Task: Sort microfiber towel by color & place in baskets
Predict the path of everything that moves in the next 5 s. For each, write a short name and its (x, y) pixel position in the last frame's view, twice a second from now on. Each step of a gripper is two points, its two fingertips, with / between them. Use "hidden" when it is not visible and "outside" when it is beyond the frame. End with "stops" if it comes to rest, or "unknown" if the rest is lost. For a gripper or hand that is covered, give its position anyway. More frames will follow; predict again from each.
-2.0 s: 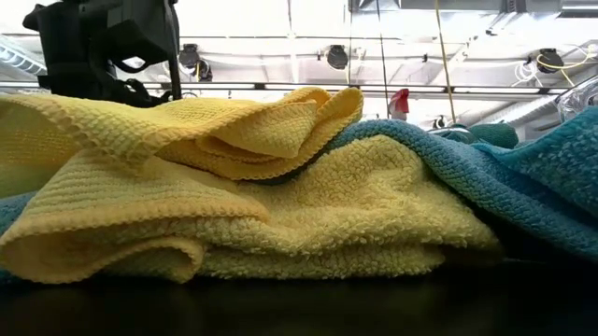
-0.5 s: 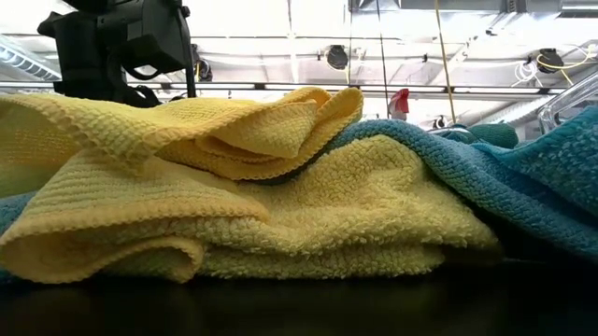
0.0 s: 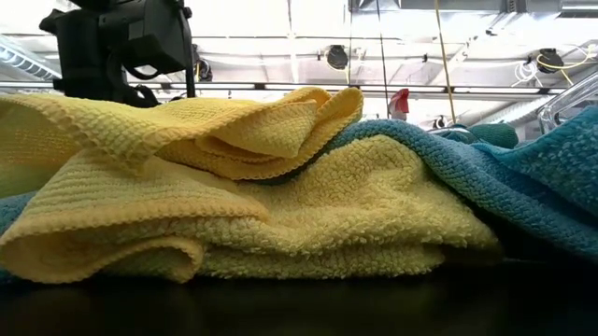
small teal towel: hidden hidden hidden hidden hidden hidden (257, 110) (302, 79) (334, 61) (358, 43) (367, 42)
left gripper: (126, 194)/(163, 189) (140, 182)/(182, 177) (131, 198)/(163, 194) (140, 203)/(154, 201) (148, 201)/(155, 199) (185, 159)/(192, 157) (238, 95)/(246, 92) (287, 59)/(293, 54) (320, 29)/(326, 25) (340, 9)/(346, 5) (336, 7)/(343, 2)
right gripper: outside outside outside outside outside outside outside outside outside (361, 19)/(368, 7) (361, 35)/(367, 30)

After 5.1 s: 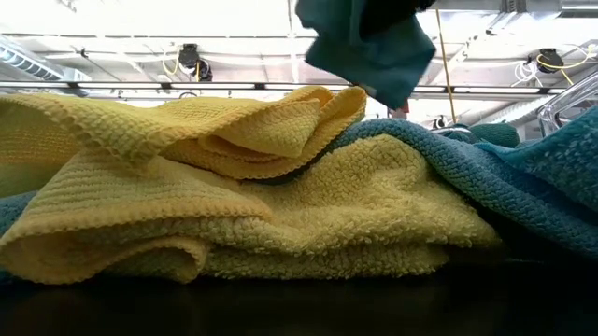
small teal towel: (368, 43) (465, 68) (504, 114) (509, 144) (513, 143) (515, 137) (516, 139) (514, 149) (514, 144) (514, 138) (514, 136)
left gripper: (335, 7)/(342, 2) (313, 39)/(318, 32) (301, 62)/(306, 55) (300, 66)/(305, 59) (303, 65)/(308, 58) (303, 67)/(308, 60) (301, 69)/(305, 63) (293, 76)/(299, 70) (265, 103)/(280, 97) (231, 135)/(258, 130) (208, 151)/(248, 146)
right gripper: (361, 39)/(366, 35) (467, 70)/(474, 70) (520, 127)/(529, 127) (533, 166)/(544, 166) (539, 158)/(561, 158) (534, 124)/(554, 124) (542, 128)/(554, 128) (552, 168)/(561, 168) (551, 158)/(560, 158) (548, 140)/(557, 140) (540, 124)/(549, 124)

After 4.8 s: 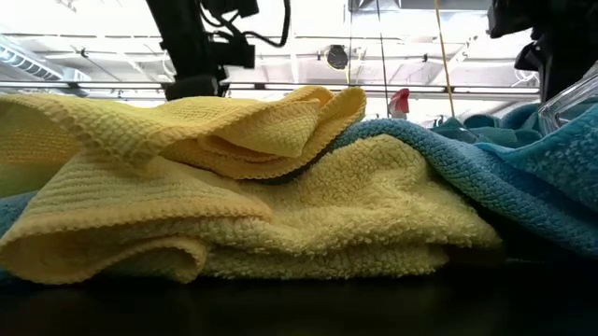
yellow waffle-weave towel: (170, 136) (170, 136) (170, 136) (176, 138) (179, 135) (200, 107) (229, 69) (260, 61) (287, 54) (308, 44) (411, 24)
left gripper: (210, 154)/(245, 149) (204, 148)/(252, 142) (197, 141)/(258, 134) (216, 137)/(275, 128) (240, 138)/(274, 130) outside outside outside outside outside outside
right gripper: (546, 129)/(555, 129) (531, 117)/(540, 118) (517, 105)/(524, 107) (512, 102)/(519, 104) (510, 101)/(518, 104) outside outside outside (375, 44)/(391, 57) (378, 31)/(386, 36) outside

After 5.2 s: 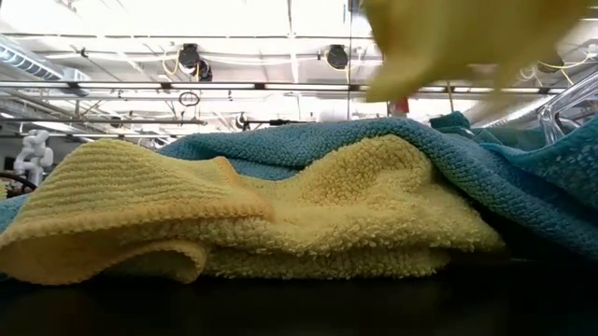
yellow waffle-weave towel: (472, 14) (534, 34) (531, 55) (506, 58) (497, 57) (500, 61) hidden hidden hidden hidden hidden
left gripper: outside outside outside outside outside outside outside (374, 66)/(380, 59) (369, 71)/(376, 63) (357, 84)/(363, 76) (352, 87)/(360, 79)

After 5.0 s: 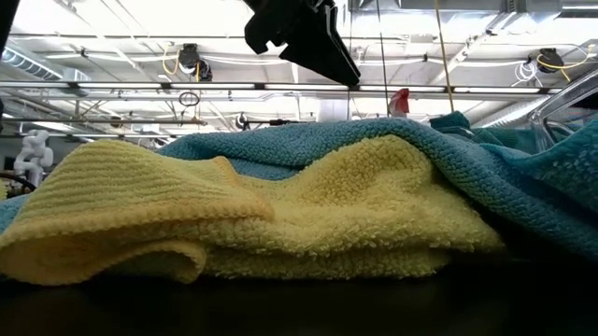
large blue towel: (397, 177) (397, 177) (397, 177) (397, 177) (397, 177) (397, 177) (397, 177) (397, 177) (395, 180) (364, 136) (327, 80)
fluffy yellow towel with orange trim: (257, 217) (257, 217) (257, 217) (257, 217) (257, 217) (257, 217) (257, 217) (257, 217) (260, 215) (269, 212) (278, 210)
left gripper: (352, 87)/(360, 79) (342, 96)/(350, 89) (335, 102)/(344, 94) (331, 105)/(340, 97) (324, 107)/(334, 97) (308, 92)/(325, 92) (251, 103)/(279, 115) (229, 124)/(272, 142) (258, 173)/(280, 165) outside outside

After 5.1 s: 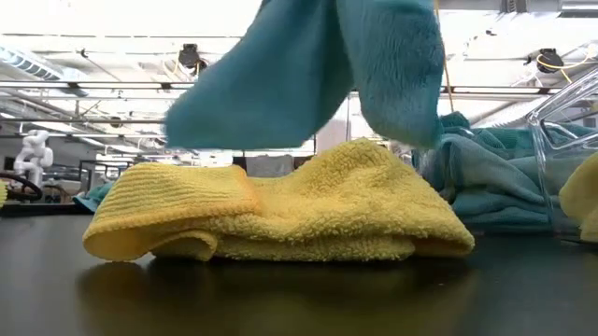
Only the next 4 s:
small teal towel: (512, 144) (512, 144) (512, 144) (512, 144) (512, 144) (512, 147) (512, 151) (509, 159) (505, 166)
large blue towel: (320, 69) (323, 14) (296, 5) (333, 24) (402, 72) (479, 100) (499, 109) (494, 133) (491, 151)
right gripper: outside outside outside outside (425, 30)/(433, 35) (496, 64)/(504, 70) (524, 85)/(532, 90) (516, 125)/(530, 128) (505, 159)/(528, 161)

